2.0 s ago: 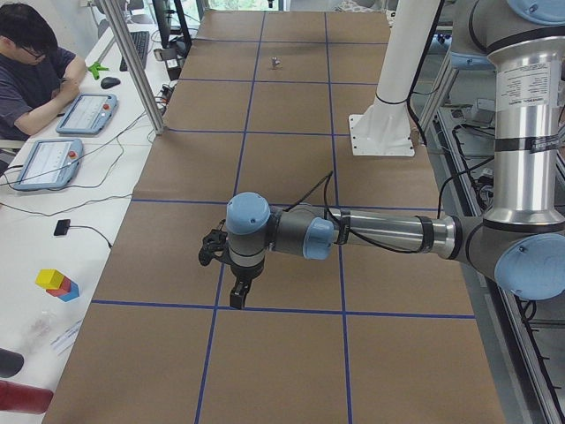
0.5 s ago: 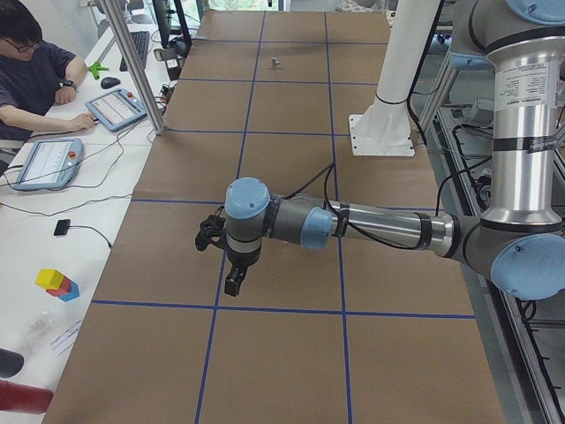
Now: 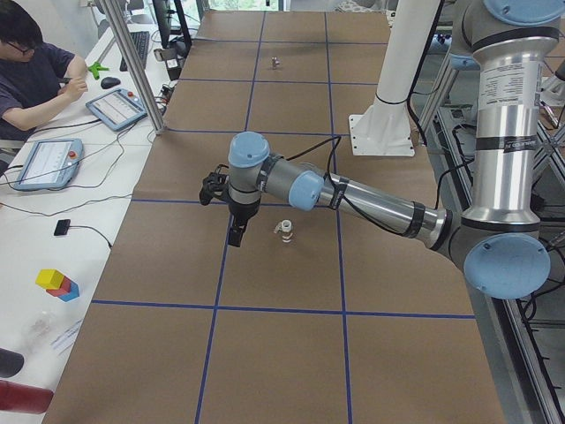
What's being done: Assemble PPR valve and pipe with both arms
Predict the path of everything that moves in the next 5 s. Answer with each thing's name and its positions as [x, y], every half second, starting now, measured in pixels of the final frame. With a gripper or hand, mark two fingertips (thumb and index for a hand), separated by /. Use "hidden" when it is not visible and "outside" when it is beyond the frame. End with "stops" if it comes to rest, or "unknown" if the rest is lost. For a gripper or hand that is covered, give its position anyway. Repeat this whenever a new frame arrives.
white PPR valve: [285, 231] [285, 231] [285, 231] [285, 231] [285, 231] [285, 231] [286, 230] [287, 228] [288, 227] [277, 192] [265, 155]
robot's left gripper: [238, 242]/[247, 217] [262, 218]/[268, 196] [271, 217]/[279, 197] [273, 227]/[280, 208] [276, 234]/[283, 215] [278, 238]/[285, 218] [280, 238]/[286, 220] [284, 236]/[288, 224] [288, 228]/[291, 218] [279, 187]/[281, 178] [259, 135]/[260, 127]

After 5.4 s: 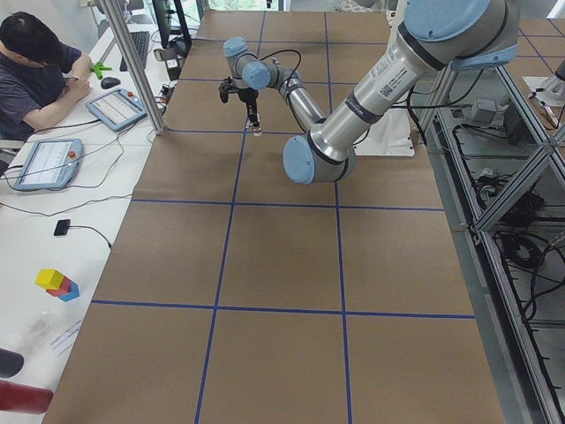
robot's left gripper: [256, 124]/[256, 117] [262, 124]/[262, 117] [263, 125]/[263, 118] [264, 126]/[264, 115] [260, 121]/[261, 107] [243, 121]/[243, 104] [205, 157]/[207, 139] [180, 169]/[182, 147] [188, 189]/[188, 166] [185, 207]/[185, 185] [199, 221]/[203, 199]
robot's right gripper: [269, 10]/[270, 5] [270, 11]/[271, 5] [269, 11]/[271, 6] [269, 11]/[270, 5] [268, 10]/[270, 5] [267, 8]/[268, 4] [265, 10]/[266, 6] [264, 21]/[262, 15] [261, 31]/[261, 25] [264, 37]/[263, 30] [267, 47]/[266, 40]

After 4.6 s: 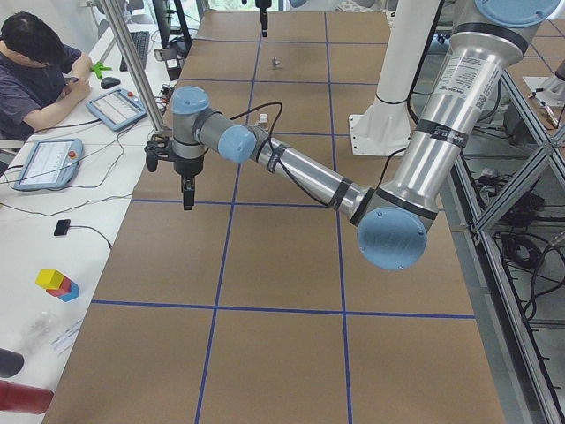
robot's left gripper: [187, 209]/[186, 187] [201, 223]/[205, 201] [208, 218]/[214, 197] [211, 211]/[217, 191] [212, 203]/[220, 184] [214, 200]/[221, 180] [215, 199]/[223, 180] [217, 198]/[224, 178] stops
robot's right gripper: [265, 38]/[264, 31] [267, 48]/[266, 40] [270, 51]/[268, 43] [271, 56]/[268, 47] [270, 60]/[268, 52] [274, 65]/[271, 57] [276, 68]/[272, 60] stops

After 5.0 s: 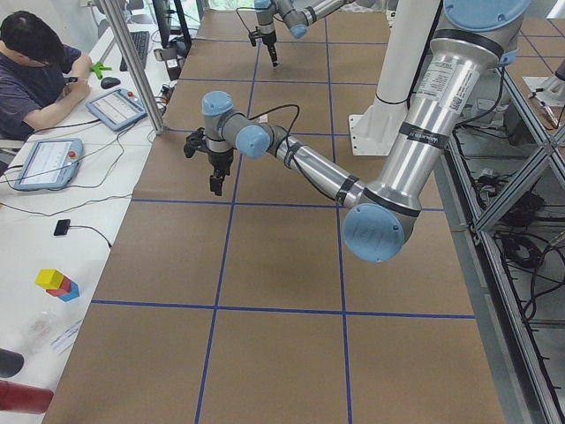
small metal pipe fitting: [275, 63] [274, 63] [270, 61] [262, 59] [261, 70] [260, 81] [262, 95] [264, 104] [264, 107] stops
hand on the left: [77, 80]/[86, 81] [64, 65]/[73, 64] [44, 54]/[52, 50] [26, 51]/[34, 44] [40, 55]/[49, 51] [54, 58]/[63, 58] [76, 78]/[85, 79] [89, 89]/[98, 91] [90, 86]/[99, 86] stops
robot's left gripper: [218, 195]/[227, 176] [218, 193]/[226, 174] [219, 192]/[226, 173] [219, 192]/[227, 173] [219, 203]/[230, 184] [222, 211]/[232, 191] [224, 220]/[235, 199] stops
robot's right gripper: [276, 67]/[274, 63] [275, 67]/[274, 64] [270, 63]/[269, 60] [253, 56]/[252, 53] [249, 59]/[250, 56] [257, 78]/[259, 75] [260, 98]/[261, 94] [264, 106]/[265, 103] [263, 110]/[264, 106] stops

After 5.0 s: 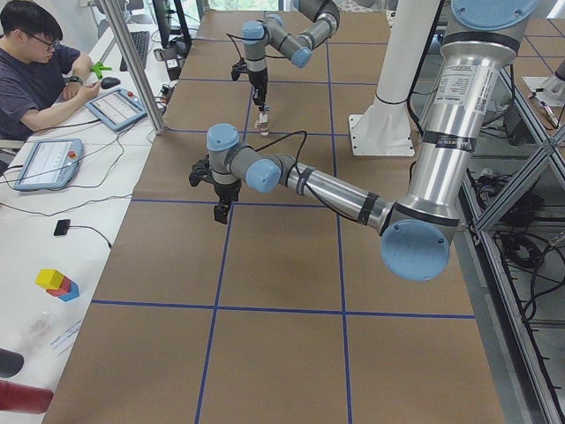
hand on the left: [90, 86]/[100, 83] [91, 86]/[100, 85] [91, 86]/[100, 86] [92, 87]/[101, 87] [92, 87]/[101, 87] [92, 87]/[101, 87] [92, 87]/[102, 87] [92, 87]/[102, 87] [90, 85]/[100, 86] [86, 82]/[96, 84] [77, 77]/[86, 78]

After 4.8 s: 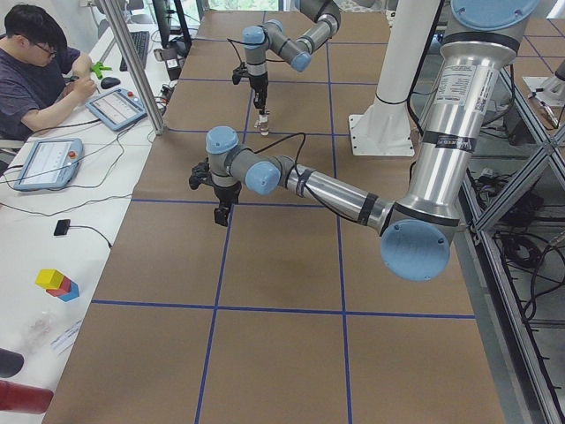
hand on the left: [84, 79]/[93, 82] [62, 71]/[71, 68] [43, 63]/[52, 55] [48, 60]/[62, 56] [53, 60]/[69, 58] [59, 70]/[67, 68] [72, 80]/[81, 82] [73, 82]/[82, 85] [66, 73]/[75, 74] [58, 60]/[66, 60] [49, 49]/[58, 46]
hand on the right: [64, 90]/[61, 97] [64, 91]/[63, 98] [64, 92]/[65, 99] [64, 92]/[65, 99] [64, 92]/[66, 99] [66, 91]/[67, 98] [66, 88]/[65, 95] [58, 77]/[54, 85] [51, 63]/[46, 68] [47, 50]/[39, 50] [42, 37]/[34, 33]
robot's left gripper: [224, 225]/[235, 204] [224, 225]/[235, 204] [224, 224]/[234, 204] [224, 223]/[234, 203] [224, 233]/[237, 212] [215, 270]/[230, 246] [217, 290]/[231, 263] [223, 300]/[236, 273] [227, 311]/[239, 283] stops
robot's right gripper: [262, 115]/[264, 111] [261, 116]/[264, 108] [259, 114]/[264, 103] [260, 87]/[265, 77] [259, 44]/[260, 33] [262, 13]/[260, 5] [272, 10]/[270, 2] [276, 17]/[274, 10] [270, 14]/[271, 6] stops

